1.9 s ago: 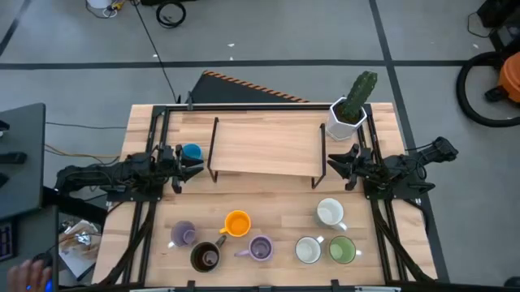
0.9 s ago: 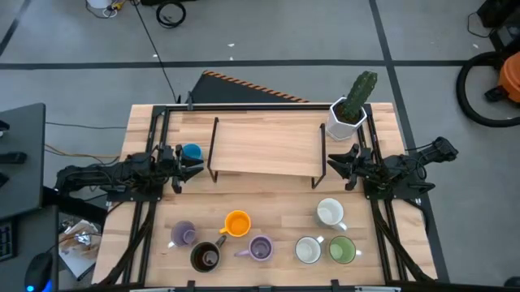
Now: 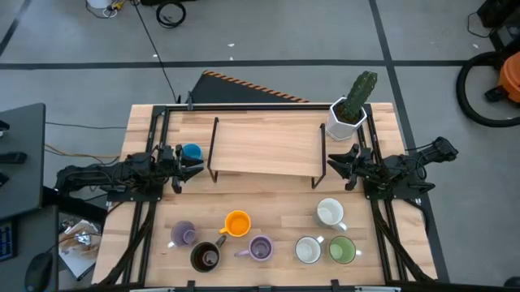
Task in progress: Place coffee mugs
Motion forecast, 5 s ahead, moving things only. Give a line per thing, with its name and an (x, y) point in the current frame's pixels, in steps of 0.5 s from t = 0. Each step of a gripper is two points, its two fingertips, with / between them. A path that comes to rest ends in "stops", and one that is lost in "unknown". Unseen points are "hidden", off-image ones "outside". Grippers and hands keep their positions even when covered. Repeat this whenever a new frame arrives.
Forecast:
robot's left gripper: (204, 162)/(204, 169) (202, 158)/(202, 164) (201, 153)/(202, 160) (199, 149)/(199, 156) (195, 143)/(197, 150) (198, 147)/(199, 154) (201, 157)/(201, 164) (199, 154)/(199, 161) stops
robot's right gripper: (327, 160)/(328, 155) (335, 146)/(337, 141) (339, 142)/(342, 136) (329, 156)/(331, 149) (331, 176)/(332, 169) (338, 195)/(341, 189) (345, 217)/(350, 212) (339, 231)/(348, 222) (335, 224)/(342, 217) stops

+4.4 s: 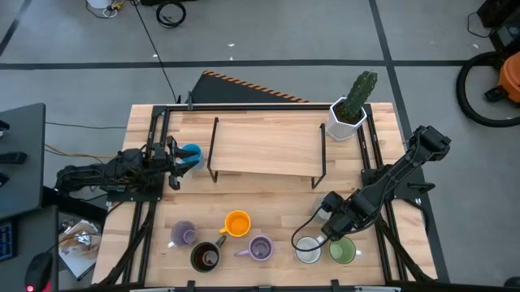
teal mug with white interior: (328, 213) (327, 211) (326, 210) (322, 212) (312, 209) (305, 207) (308, 207) (311, 207) (309, 209) (301, 202) (293, 194)
robot's right gripper: (337, 221)/(340, 219) (338, 221)/(340, 219) (337, 222)/(339, 219) (332, 222)/(334, 219) (325, 216)/(326, 214) (319, 211)/(321, 208) (323, 214)/(324, 211) (326, 214)/(328, 211) (324, 214)/(325, 211) (320, 209)/(321, 206) (308, 204)/(309, 200)

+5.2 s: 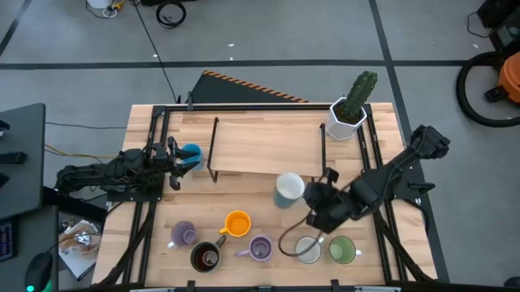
teal mug with white interior: (289, 191) (287, 168) (292, 147) (293, 134) (290, 135) (288, 142) (288, 143) (288, 149) (283, 150) stops
robot's left gripper: (199, 154)/(200, 162) (200, 154)/(200, 162) (199, 154)/(200, 162) (200, 155)/(200, 162) (200, 155)/(200, 162) (203, 157)/(203, 164) (224, 144)/(226, 153) (248, 142)/(248, 152) (242, 136)/(243, 146) stops
robot's right gripper: (303, 194)/(305, 191) (304, 172)/(306, 168) (306, 152)/(308, 149) (311, 142)/(313, 141) (311, 143)/(312, 142) (310, 146)/(311, 144) (309, 143)/(310, 141) (306, 142)/(306, 140) (301, 139)/(301, 138) (301, 147)/(303, 141) (299, 150)/(301, 141)

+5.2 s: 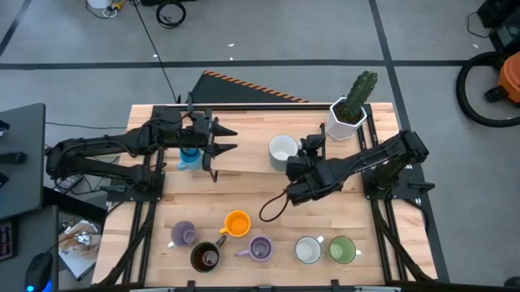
teal mug with white interior: (284, 152) (284, 152) (283, 152) (282, 151) (282, 151) (282, 150) (282, 150) (282, 149) (282, 148) (283, 147) (292, 146)
robot's left gripper: (237, 134)/(237, 145) (232, 136)/(232, 148) (236, 138)/(236, 149) (248, 145)/(248, 156) (256, 156)/(254, 166) (259, 149)/(257, 159) (264, 146)/(262, 160) (267, 152)/(265, 165) (265, 143)/(264, 157) (269, 143)/(268, 157) (281, 144)/(280, 157)
robot's right gripper: (300, 149)/(303, 139) (309, 145)/(313, 133) (305, 143)/(310, 132) (301, 129)/(306, 117) (307, 151)/(312, 139) (298, 169)/(303, 157) (291, 167)/(300, 151) (292, 158)/(300, 143) (297, 157)/(304, 143) (290, 160)/(297, 145) (301, 158)/(307, 144)

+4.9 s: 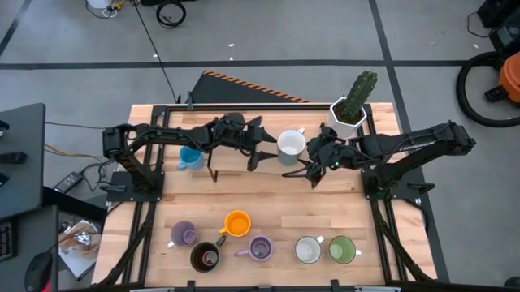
teal mug with white interior: (291, 147) (296, 142) (301, 138) (305, 135) (307, 135) stops
robot's left gripper: (279, 143)/(278, 157) (289, 139)/(289, 152) (290, 131)/(291, 144) (290, 130)/(290, 143) (292, 132)/(292, 145) (294, 133)/(293, 147) (294, 128)/(295, 142) (294, 127)/(294, 141) (294, 128)/(294, 142) (292, 129)/(292, 142) (275, 129)/(275, 143)
robot's right gripper: (299, 159)/(305, 144) (310, 154)/(317, 140) (312, 150)/(319, 136) (316, 143)/(322, 129) (318, 145)/(325, 132) (324, 148)/(332, 136) (315, 151)/(324, 139) (316, 144)/(326, 133) (319, 146)/(329, 135) (322, 148)/(331, 136) (312, 156)/(321, 143)

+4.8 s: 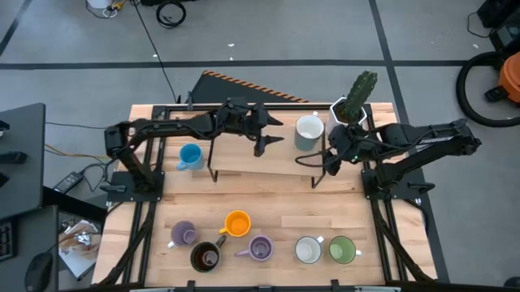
light blue mug: (191, 157) (191, 157) (191, 157) (191, 157) (191, 157) (191, 157) (191, 157) (191, 157) (187, 138) (193, 114) (223, 140)
robot's left gripper: (282, 126)/(282, 139) (253, 137)/(253, 150) (212, 162)/(211, 173) (189, 161)/(191, 171) (187, 158)/(189, 166) (193, 155)/(194, 162) (189, 161)/(190, 166) (189, 165)/(189, 166) (186, 136)/(186, 137) (195, 121)/(195, 122) (222, 146)/(223, 147)
robot's right gripper: (319, 153)/(327, 141) (309, 160)/(317, 146) (295, 168)/(301, 153) (293, 169)/(299, 154) (287, 165)/(293, 149) (286, 166)/(290, 150) (285, 166)/(290, 150) (285, 166)/(290, 151) (285, 166)/(291, 150) (285, 166)/(291, 151) (288, 170)/(295, 155)

